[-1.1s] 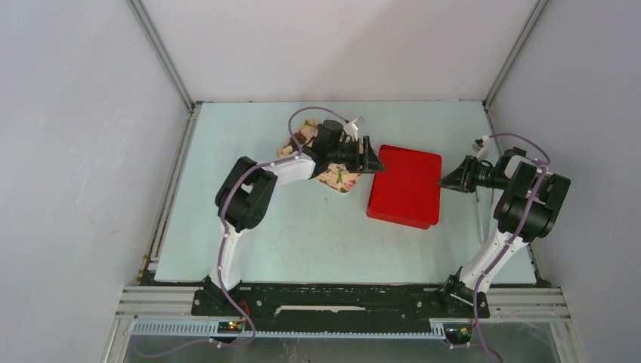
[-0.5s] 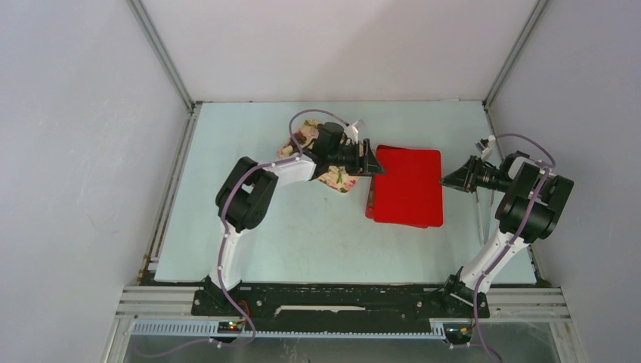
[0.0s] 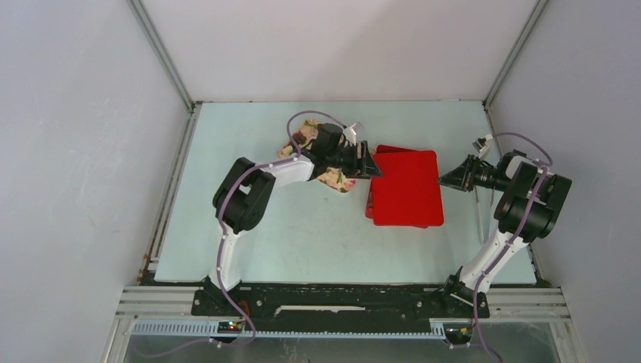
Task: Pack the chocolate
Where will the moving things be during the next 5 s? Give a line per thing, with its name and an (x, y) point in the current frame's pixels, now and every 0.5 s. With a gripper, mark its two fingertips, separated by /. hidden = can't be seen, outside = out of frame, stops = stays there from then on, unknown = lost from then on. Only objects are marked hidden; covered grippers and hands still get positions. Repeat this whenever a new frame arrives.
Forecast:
robot's left gripper: (371, 177)/(382, 175) (372, 176)/(383, 174) (375, 162)/(385, 159) (377, 161)/(387, 159) (373, 155)/(386, 155) (366, 155)/(380, 157) (364, 172)/(376, 174) (379, 166)/(389, 167) (383, 157)/(394, 157) (367, 179)/(376, 176) (354, 171)/(364, 170)
robot's right gripper: (437, 180)/(437, 180) (435, 179)/(436, 179) (431, 178)/(433, 180) (429, 176)/(431, 178) (425, 172)/(433, 177) (431, 167)/(444, 173) (440, 168)/(454, 175) (428, 169)/(441, 175) (427, 161)/(439, 168) (413, 169)/(423, 175) (423, 165)/(435, 173)

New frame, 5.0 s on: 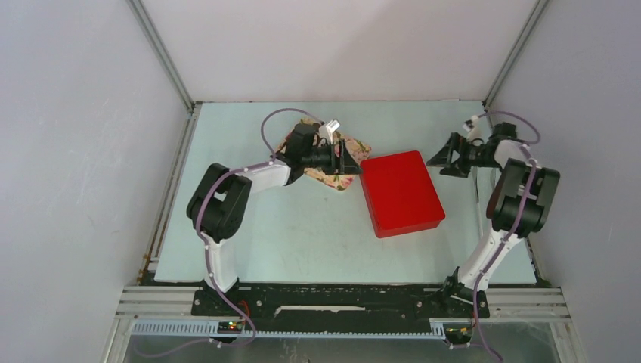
robot's left gripper: (353, 172)/(363, 172) (353, 205)/(362, 210) (358, 210)/(367, 217) (356, 212)/(365, 219) (359, 172)/(369, 181) (385, 156)/(385, 156) (381, 165)/(381, 165) (377, 156)/(378, 156) (382, 199)/(382, 199) (378, 195)/(379, 196) (320, 142)/(335, 159)
robot's right gripper: (427, 164)/(439, 171) (431, 179)/(445, 182) (422, 187)/(433, 187) (421, 186)/(434, 186) (431, 155)/(445, 152) (416, 153)/(416, 153) (402, 162)/(402, 162) (409, 157)/(409, 157) (411, 189)/(411, 189) (416, 188)/(417, 188) (426, 168)/(442, 165)

